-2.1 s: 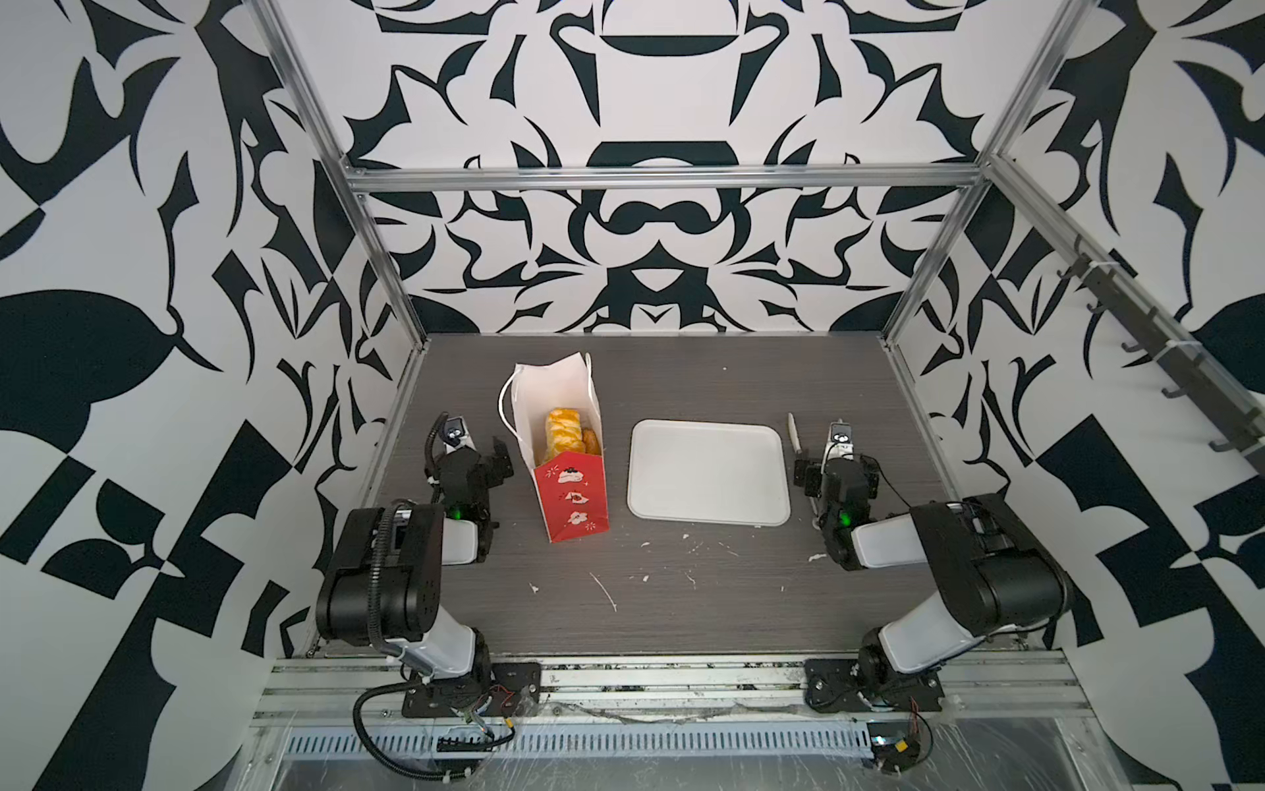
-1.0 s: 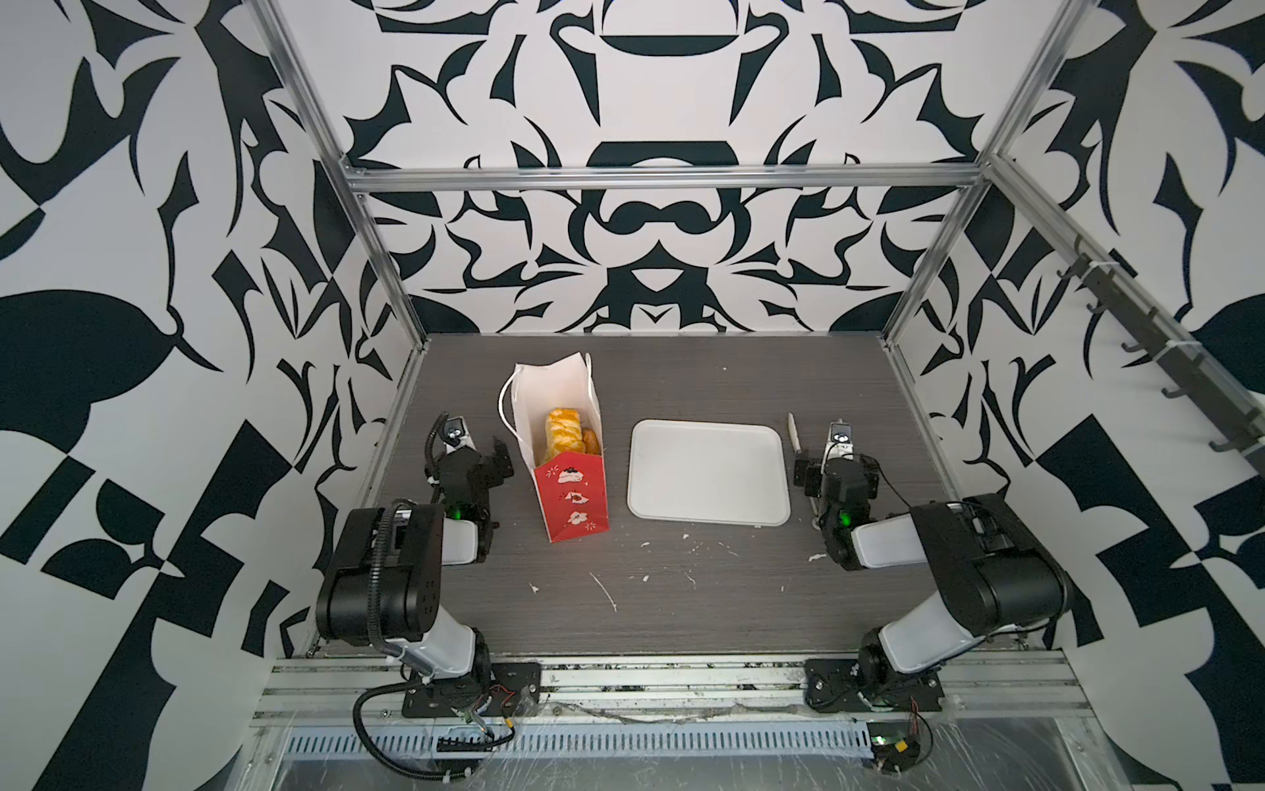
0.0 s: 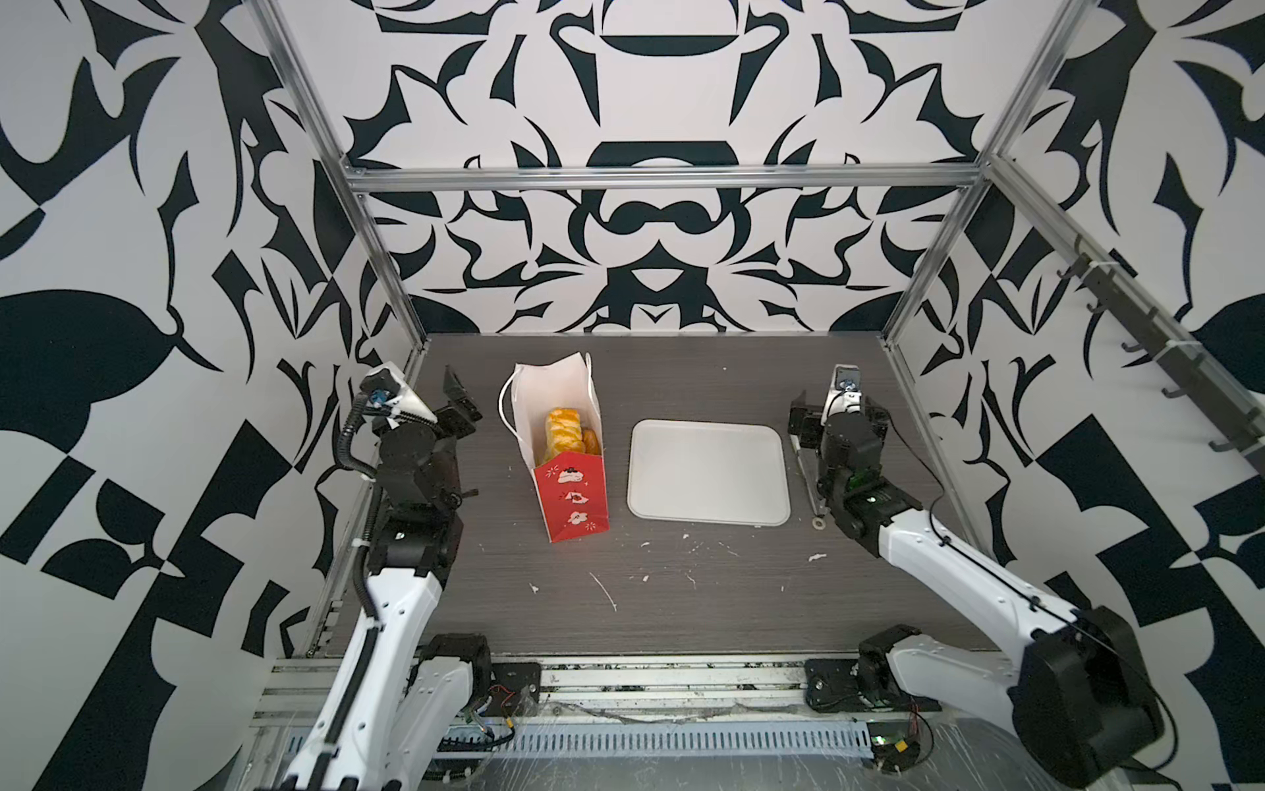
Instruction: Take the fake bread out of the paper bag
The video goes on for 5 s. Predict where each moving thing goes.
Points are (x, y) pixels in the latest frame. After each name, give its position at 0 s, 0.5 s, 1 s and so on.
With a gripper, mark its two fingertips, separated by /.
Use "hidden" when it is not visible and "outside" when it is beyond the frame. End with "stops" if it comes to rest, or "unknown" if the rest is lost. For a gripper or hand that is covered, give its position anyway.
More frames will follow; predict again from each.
red and white paper bag: (561, 449) (561, 449) (561, 449) (561, 449) (561, 449) (566, 439) (561, 396) (553, 348) (573, 362) (571, 395) (568, 413)
small fake bread roll: (565, 429) (565, 429) (565, 429) (565, 429) (565, 429) (568, 422) (566, 380) (561, 330) hidden hidden hidden
long twisted fake bread: (581, 445) (581, 445) (581, 445) (581, 445) (581, 445) (583, 438) (575, 393) (565, 340) hidden hidden hidden
robot's left gripper: (403, 391)/(451, 369) (475, 417)/(515, 410) (511, 431)/(543, 422) (509, 428)/(537, 420) (511, 421)/(528, 416) (521, 409)/(523, 409) (526, 341)/(527, 341) (529, 293)/(531, 294) (580, 326)/(581, 326) (601, 373)/(602, 373) (600, 391)/(601, 392)
robot's right gripper: (806, 394)/(865, 400) (797, 419)/(854, 420) (792, 433)/(848, 433) (790, 435)/(845, 435) (783, 443)/(837, 441) (781, 445)/(834, 443) (782, 445)/(835, 443) (783, 445)/(836, 443) (781, 449)/(834, 447) (802, 461)/(856, 467) (805, 479)/(857, 488)

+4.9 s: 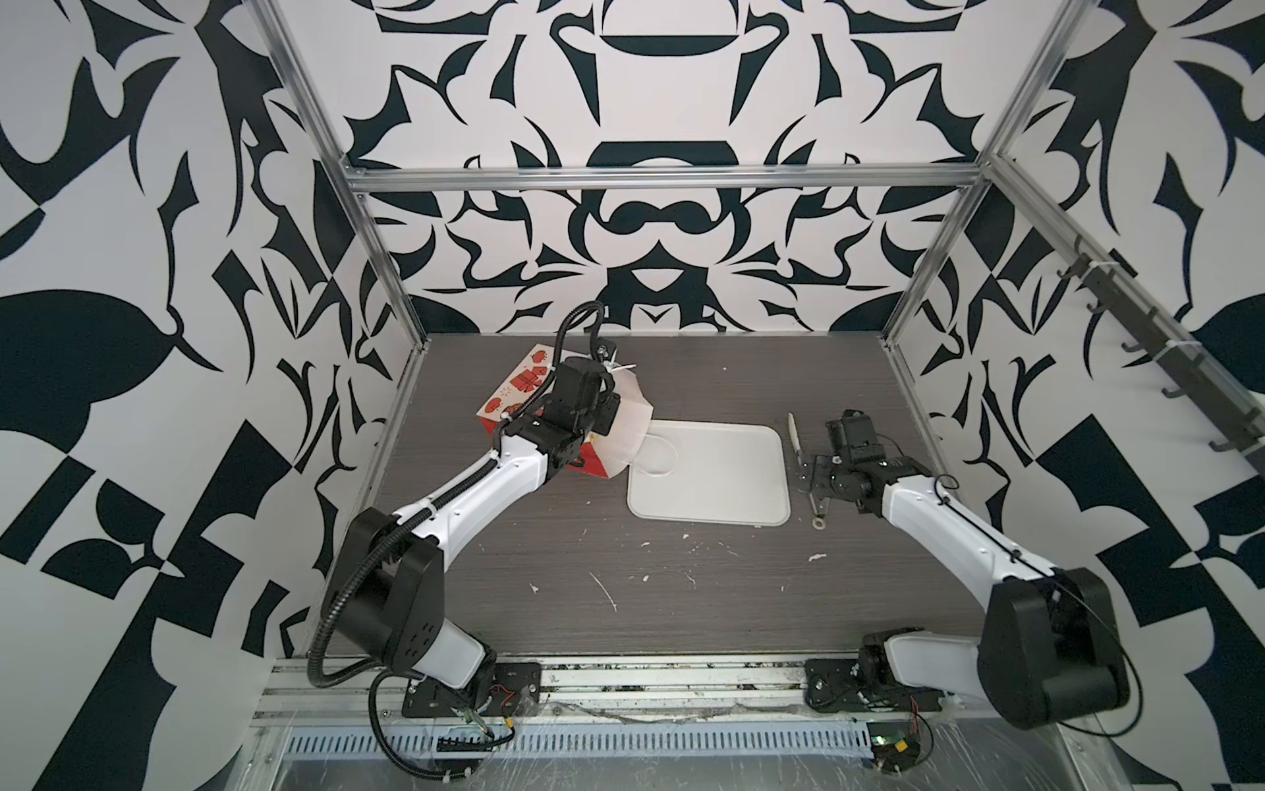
metal tongs with white tips: (804, 471) (804, 471) (812, 471) (770, 458) (678, 505) (667, 499) (662, 488) (652, 475) (648, 465) (642, 467) (631, 463)
robot's left gripper: (599, 389)/(600, 390) (606, 399)/(607, 399) (607, 401)/(608, 402) (605, 406)/(606, 407) (606, 410)/(607, 411) stops
robot's right gripper: (810, 474)/(863, 483) (798, 486)/(846, 497) (806, 479)/(825, 483) (775, 472)/(782, 472) (674, 520)/(679, 516) (665, 511)/(673, 505) (663, 506)/(674, 499) (658, 487)/(671, 484) (652, 476)/(667, 477) (643, 479)/(657, 482) (631, 476)/(643, 482)

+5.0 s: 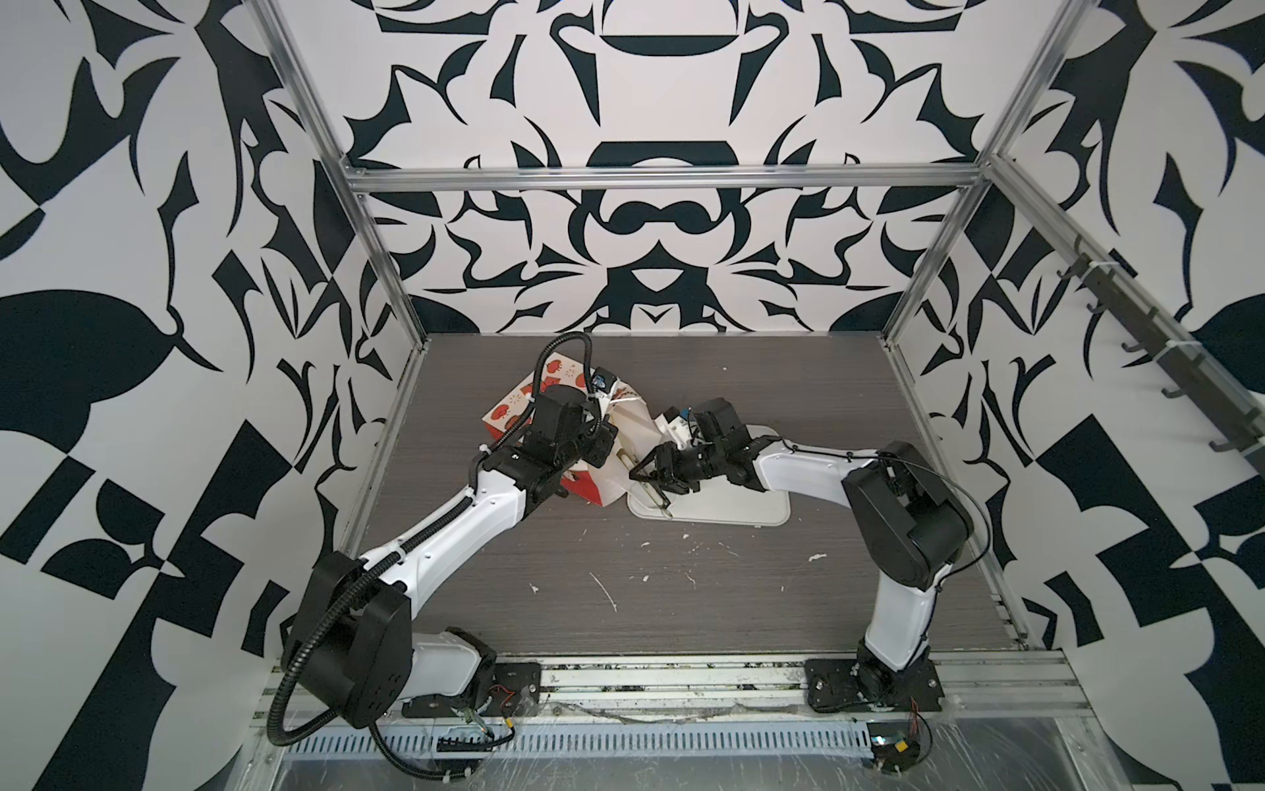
metal tongs with white tips: (630, 463) (627, 465) (630, 469) (656, 475) (715, 492) (780, 496) (805, 496) (795, 493) (777, 486) (760, 484) (740, 484)
small fake bread roll: hidden hidden hidden (615, 439) (670, 451) (742, 462) (770, 467) (766, 463) (755, 461) (739, 464) (734, 462)
robot's right gripper: (630, 476)/(642, 482) (627, 478)/(638, 485) (630, 482)/(637, 486) (652, 482)/(660, 483) (711, 501)/(720, 502) (776, 510)/(788, 511) (797, 508)/(810, 508) (787, 504)/(807, 504) (770, 496)/(790, 497) (751, 490)/(768, 493) (728, 490)/(743, 492)

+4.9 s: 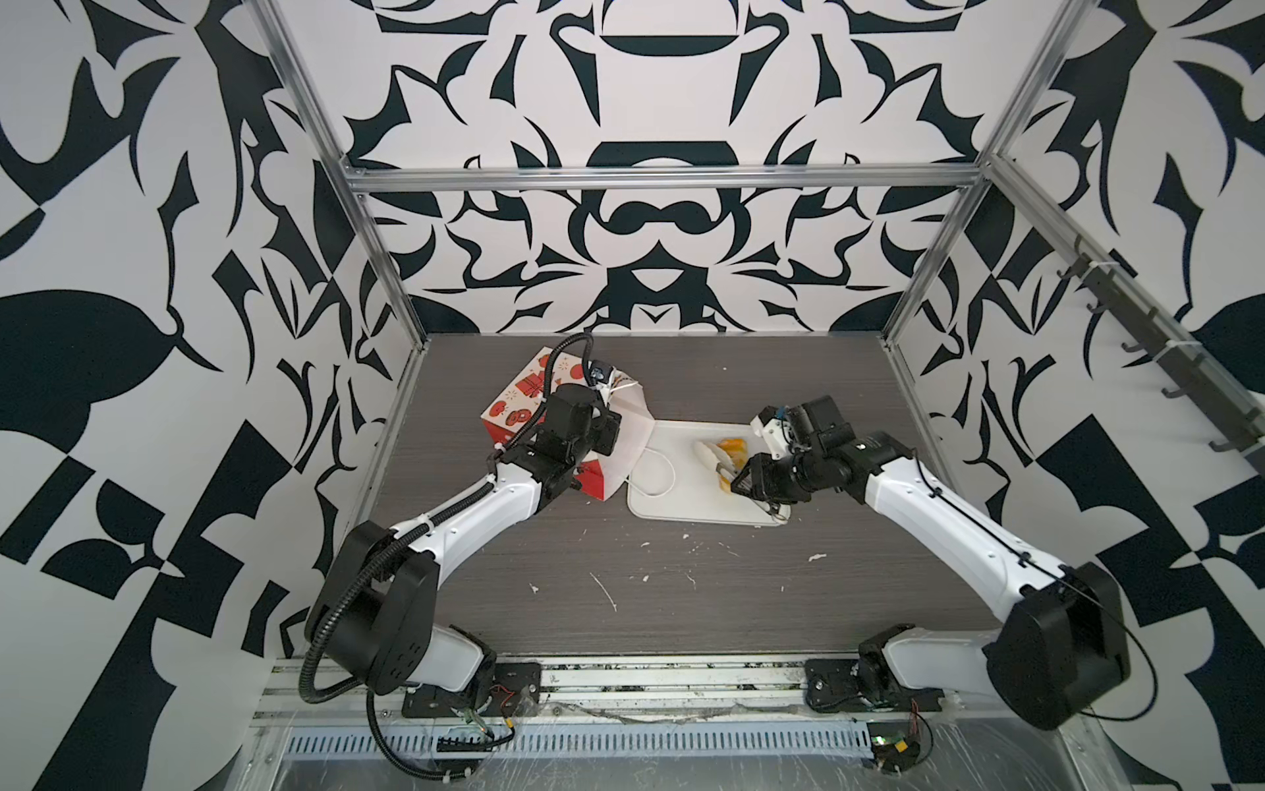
metal tongs with white tips: (739, 483) (741, 490) (761, 492) (719, 482) (668, 472) (632, 461) (621, 457) (611, 449) (611, 449) (611, 455) (613, 461)
small fake bread roll: (733, 463) (737, 459) (755, 459) (759, 457) (759, 455) hidden hidden hidden (759, 455) stops
robot's right gripper: (733, 487)/(748, 489) (737, 497)/(752, 499) (759, 500)/(774, 502) (739, 484)/(753, 485) (666, 488)/(678, 485) (634, 472)/(647, 473) (621, 470)/(634, 474) (611, 459)/(622, 466) (613, 463)/(623, 469) (611, 469)/(621, 476) (611, 480)/(619, 485)

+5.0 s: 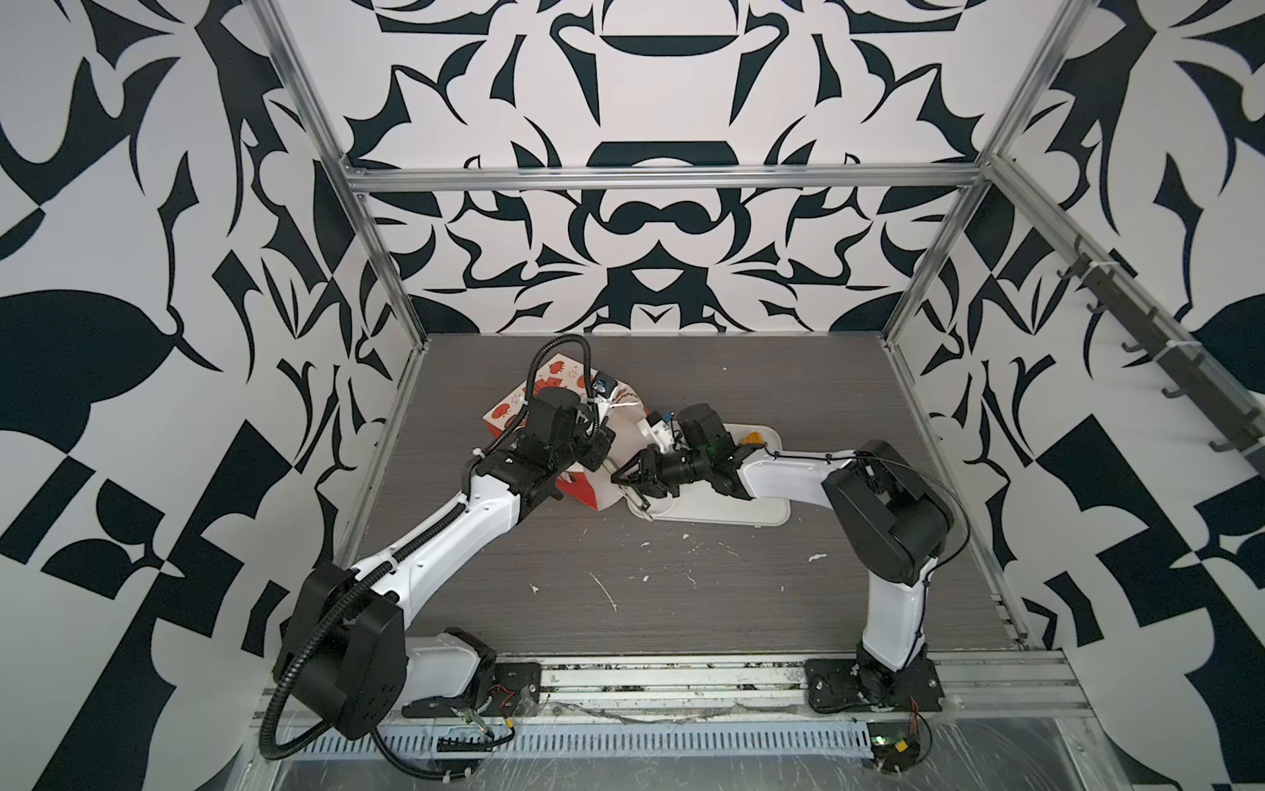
metal tongs with white tips: (613, 461) (627, 472) (668, 499) (732, 508) (772, 511) (781, 497) (781, 488) (769, 484) (744, 483) (727, 490) (744, 492)
long twisted fake bread: hidden hidden (623, 460) (683, 454) (721, 465) (738, 465) (739, 463) (731, 467) (710, 470) (706, 471) (723, 466)
robot's right gripper: (611, 480)/(619, 485) (626, 485)/(632, 488) (666, 509)/(673, 510) (726, 516)/(734, 517) (763, 520)/(772, 520) (778, 506)/(788, 504) (770, 501)/(788, 498) (756, 496)/(775, 494) (734, 498)/(749, 497) (715, 498)/(728, 498) (737, 500)/(749, 501)

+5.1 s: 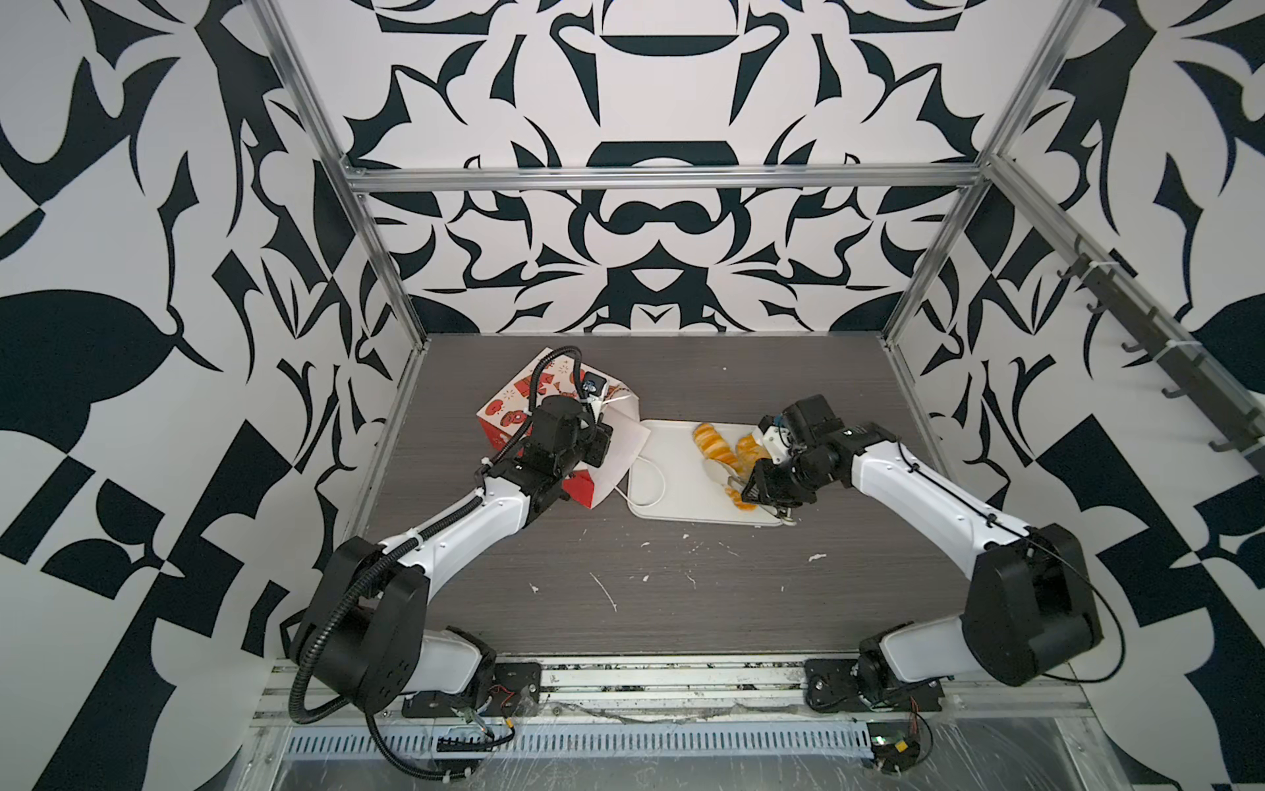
metal tongs with white tips: (749, 492) (721, 487) (685, 483) (638, 479) (622, 469) (607, 460) (594, 453) (588, 450) (587, 444) (609, 454) (643, 475)
robot's right gripper: (743, 498)/(756, 499) (738, 491)/(749, 492) (677, 501)/(687, 498) (637, 490)/(648, 490) (613, 473)/(628, 475) (604, 475)/(618, 479) (595, 474)/(608, 480) (592, 465)/(605, 472) (593, 461)/(601, 465) (609, 467)/(617, 471) (642, 485)/(650, 488)

